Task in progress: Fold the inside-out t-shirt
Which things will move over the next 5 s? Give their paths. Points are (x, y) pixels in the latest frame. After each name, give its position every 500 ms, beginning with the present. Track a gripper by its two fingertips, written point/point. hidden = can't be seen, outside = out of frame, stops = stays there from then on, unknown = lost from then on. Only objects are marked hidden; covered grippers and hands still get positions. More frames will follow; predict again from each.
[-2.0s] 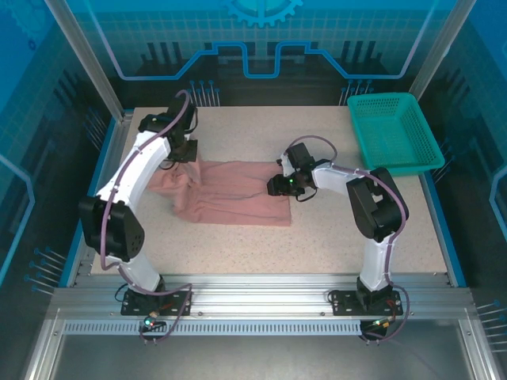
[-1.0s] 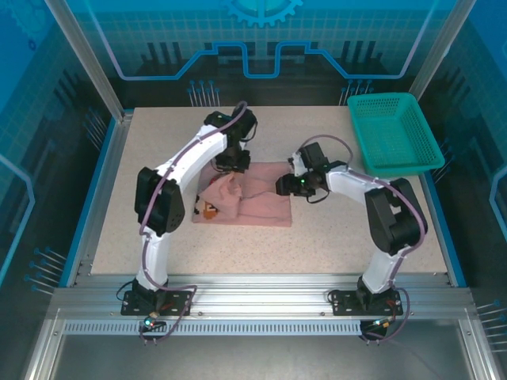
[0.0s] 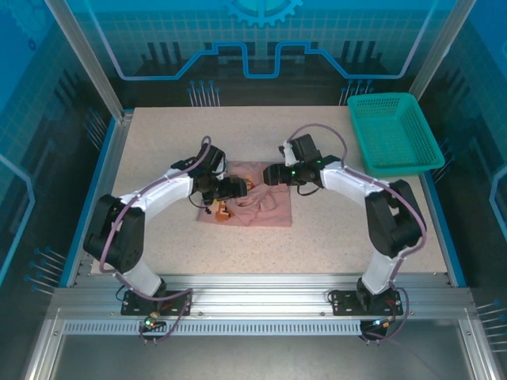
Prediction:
pink printed t-shirt: (246, 195) (246, 195) (246, 194) (246, 193) (247, 193) (248, 194) (248, 194) (251, 195) (257, 196) (260, 197) (261, 200)
robot's left gripper: (222, 199)/(243, 195) (252, 202)/(268, 199) (288, 203)/(305, 204) (238, 192)/(256, 189) (224, 195)/(244, 191) (218, 197)/(239, 194) (215, 197)/(237, 195) (216, 203)/(237, 201) (236, 217)/(256, 218) (238, 178)/(256, 174) (229, 198)/(247, 195)
robot's right gripper: (266, 178)/(284, 178) (270, 167)/(280, 168) (285, 160)/(301, 162) (285, 195)/(301, 195) (287, 206)/(289, 206) (295, 206)/(304, 206) (275, 172)/(283, 171) (275, 170)/(282, 170) (284, 166)/(293, 166) (279, 206)/(288, 206) (298, 199)/(306, 200)

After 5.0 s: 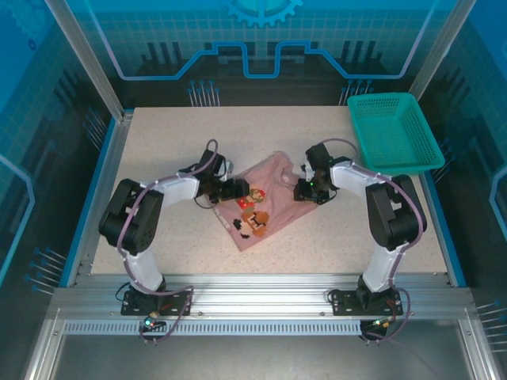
pink printed t-shirt: (261, 200) (262, 205) (261, 207) (264, 209) (266, 212) (267, 212) (267, 212) (266, 211) (265, 210) (263, 208) (263, 183)
robot's left gripper: (229, 198)/(247, 194) (249, 190)/(267, 188) (247, 182)/(262, 179) (240, 201)/(257, 198) (241, 183)/(256, 179) (231, 171)/(248, 166) (224, 178)/(240, 171) (236, 182)/(248, 177) (239, 183)/(246, 180) (243, 184)/(243, 184) (236, 168)/(236, 167)
robot's right gripper: (297, 200)/(305, 200) (284, 187)/(293, 188) (293, 204)/(301, 205) (292, 183)/(300, 184) (288, 183)/(295, 185) (292, 168)/(303, 169) (294, 174)/(309, 176) (290, 177)/(302, 178) (288, 178)/(297, 179) (283, 181)/(285, 182) (286, 158)/(287, 158)

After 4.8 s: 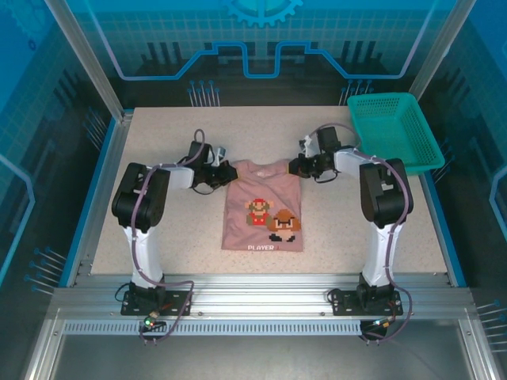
pink printed t-shirt: (262, 207) (265, 128) (269, 172) (274, 216) (275, 211) (276, 204) (276, 204) (276, 204) (253, 189) (172, 146) (167, 149)
robot's left gripper: (238, 177)/(238, 177) (236, 118)/(236, 118) (234, 155)/(235, 154) (246, 213)/(246, 213) (249, 197)/(250, 197) (240, 190)/(248, 187) (232, 201)/(249, 196) (253, 202)/(260, 200) (232, 185)/(234, 184) (145, 147)/(153, 145) (128, 150)/(156, 144)
robot's right gripper: (287, 172)/(288, 172) (287, 101)/(288, 101) (292, 146)/(293, 146) (301, 208)/(302, 208) (302, 201)/(303, 201) (305, 192)/(315, 193) (302, 200)/(319, 202) (299, 208)/(311, 210) (299, 190)/(315, 191) (301, 181)/(318, 181) (320, 176)/(349, 172)

